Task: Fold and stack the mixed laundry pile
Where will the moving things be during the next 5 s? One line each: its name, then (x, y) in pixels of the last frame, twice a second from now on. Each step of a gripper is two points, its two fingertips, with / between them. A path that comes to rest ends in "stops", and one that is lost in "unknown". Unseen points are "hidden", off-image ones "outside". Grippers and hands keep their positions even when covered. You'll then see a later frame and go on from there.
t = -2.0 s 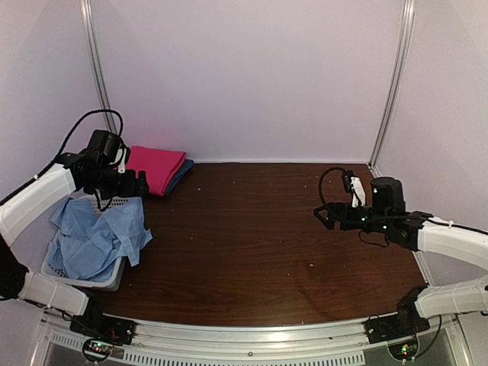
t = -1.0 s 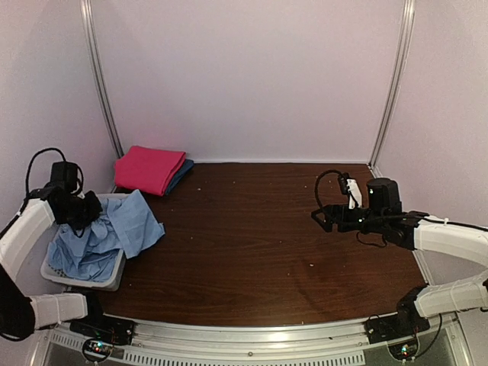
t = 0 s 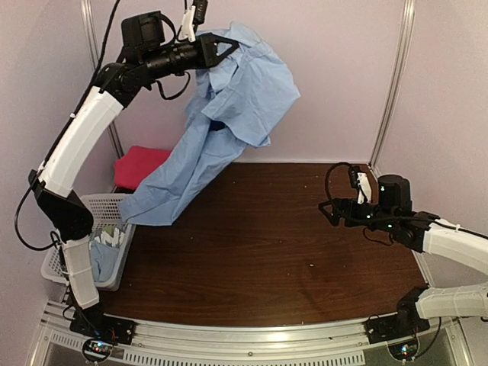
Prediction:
light blue shirt: (221, 126) (271, 225) (271, 242) (272, 242) (276, 238) (271, 232) (259, 226) (252, 221) (253, 219) (257, 214) (254, 217)
robot's left gripper: (237, 45)/(237, 45) (222, 163)/(243, 163) (194, 224)/(216, 227) (246, 267)/(259, 292) (265, 288)/(268, 298) (243, 152)/(244, 152) (174, 182)/(198, 185) (190, 237)/(212, 251) (219, 255)/(220, 256) (272, 161)/(272, 161) (250, 149)/(251, 149)
robot's right gripper: (319, 206)/(341, 205) (325, 206)/(347, 205) (294, 233)/(313, 226) (318, 223)/(340, 220) (329, 225)/(352, 225) (333, 221)/(353, 221) (326, 227)/(344, 227) (308, 232)/(328, 229) (313, 220)/(336, 216) (317, 213)/(339, 206) (304, 208)/(324, 199)

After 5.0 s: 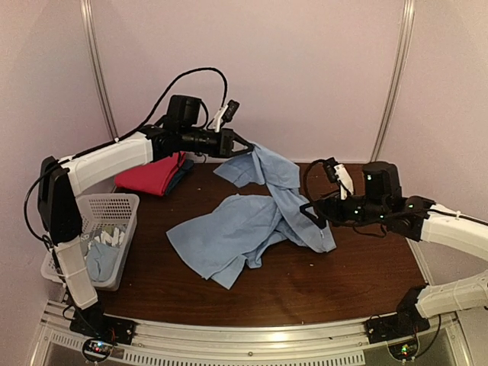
light blue shirt: (253, 217) (248, 210) (243, 208) (250, 207) (264, 206) (275, 211) (279, 214) (280, 216) (282, 217) (281, 213) (259, 164)
robot's left gripper: (252, 149)/(252, 149) (256, 128)/(256, 128) (255, 118)/(255, 117) (249, 112)/(249, 112) (253, 137)/(254, 136) (208, 243)/(219, 252) (205, 264)/(213, 272) (207, 265)/(216, 277) (209, 262)/(210, 263) (194, 184)/(195, 184) (152, 60)/(152, 60)
robot's right gripper: (300, 209)/(319, 199) (280, 201)/(307, 187) (279, 195)/(306, 183) (312, 171)/(315, 170) (325, 143)/(325, 143) (321, 141)/(321, 141) (327, 146)/(327, 146) (328, 147)/(328, 147) (330, 150)/(330, 150) (343, 150)/(343, 150) (367, 92)/(367, 92)

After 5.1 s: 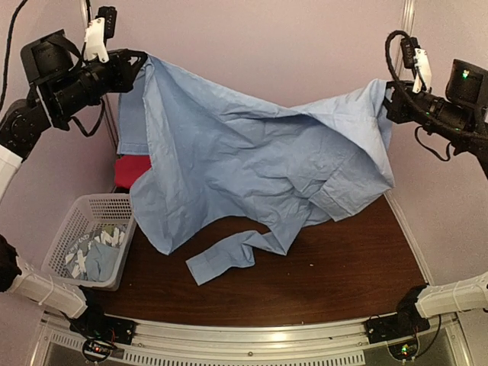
light blue shirt: (255, 156) (278, 145) (266, 129) (278, 137) (286, 181) (271, 220) (263, 228) (259, 227) stops
robot's left gripper: (146, 56)/(147, 56) (108, 27)/(108, 27) outside outside (119, 92)/(119, 92) (161, 146)/(161, 146) (188, 157)/(188, 157) (165, 160)/(182, 160) (238, 202)/(249, 217) (252, 249)/(257, 265) (255, 242)/(260, 258)
robot's right gripper: (374, 86)/(374, 86) (438, 48)/(438, 48) (480, 18)/(480, 18) (466, 4)/(466, 4) (431, 112)/(431, 112) (369, 166)/(369, 166) (348, 157)/(348, 157) (332, 157)/(352, 156) (343, 195)/(358, 198) (342, 226)/(360, 229) (346, 202)/(346, 202)

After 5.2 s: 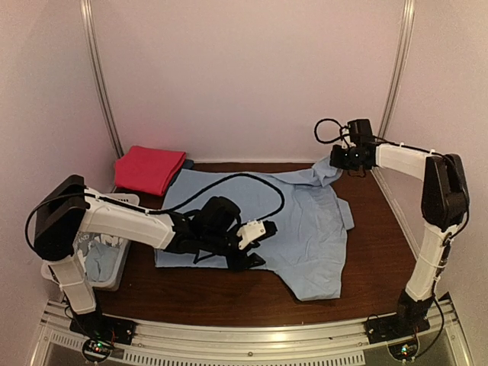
light blue shirt: (257, 225) (257, 224) (257, 224) (257, 224) (257, 224) (258, 223) (260, 221) (264, 223) (269, 226) (274, 229) (274, 230)
robot's left gripper: (259, 247)/(264, 264) (303, 278)/(301, 303) (273, 267)/(277, 288) (199, 223)/(217, 227) (166, 248)/(184, 243) (154, 265)/(171, 260) (161, 265)/(170, 261) (162, 252)/(178, 257) (190, 258)/(199, 274) (203, 280)/(203, 299) (203, 300)/(202, 309)
robot's right gripper: (333, 160)/(333, 160) (317, 162)/(331, 166) (333, 229)/(345, 232) (333, 273)/(346, 280) (334, 284)/(336, 285) (338, 263)/(338, 263) (343, 262)/(343, 262) (353, 252)/(353, 252) (365, 241)/(365, 241) (376, 241)/(376, 241) (376, 242)/(376, 242)

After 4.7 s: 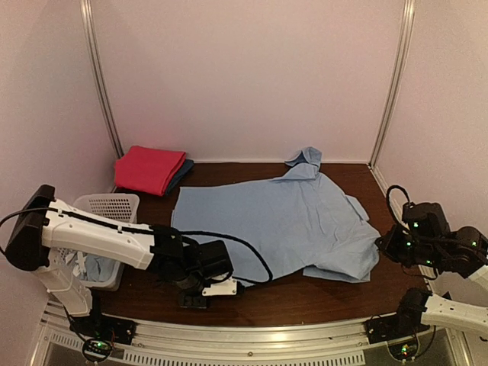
light blue shirt: (274, 230) (274, 231) (273, 224) (271, 219) (270, 218) (267, 217) (264, 216) (264, 216) (264, 216) (265, 216) (271, 217)
robot's left gripper: (205, 288)/(204, 305) (202, 299)/(202, 299) (196, 275)/(196, 275) (186, 251)/(186, 251) (183, 240)/(183, 240) (182, 234)/(182, 235) (182, 233)/(182, 233) (164, 212)/(175, 224) (166, 237)/(183, 240) (167, 248)/(176, 248) (172, 237)/(172, 237)
robot's right gripper: (376, 241)/(376, 241) (374, 247)/(374, 247) (376, 240)/(376, 240) (359, 214)/(359, 214) (352, 197)/(352, 197) (327, 191)/(327, 191) (328, 201)/(328, 201) (350, 186)/(364, 191) (352, 227)/(364, 233) (352, 231)/(352, 231) (365, 234)/(365, 234)

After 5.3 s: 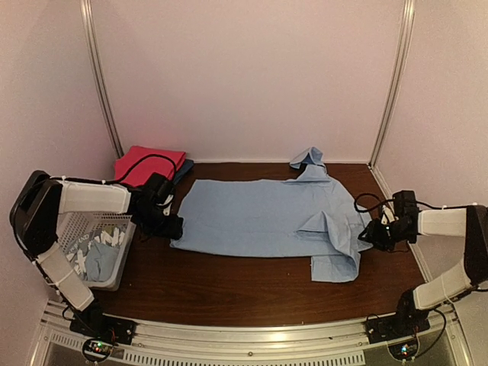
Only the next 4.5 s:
robot's left gripper: (164, 233)/(183, 236) (237, 232)/(251, 246) (239, 227)/(253, 240) (240, 226)/(256, 241) (257, 217)/(273, 236) (282, 212)/(283, 213) (278, 149)/(279, 149) (265, 171)/(265, 172) (237, 211)/(237, 211) (221, 211)/(221, 211)
robot's right gripper: (359, 237)/(368, 241) (351, 223)/(367, 232) (342, 261)/(356, 266) (322, 207)/(322, 207) (292, 186)/(292, 186) (296, 183)/(296, 183) (321, 187)/(327, 197) (326, 201)/(330, 209) (335, 209)/(341, 216) (336, 216)/(342, 222)

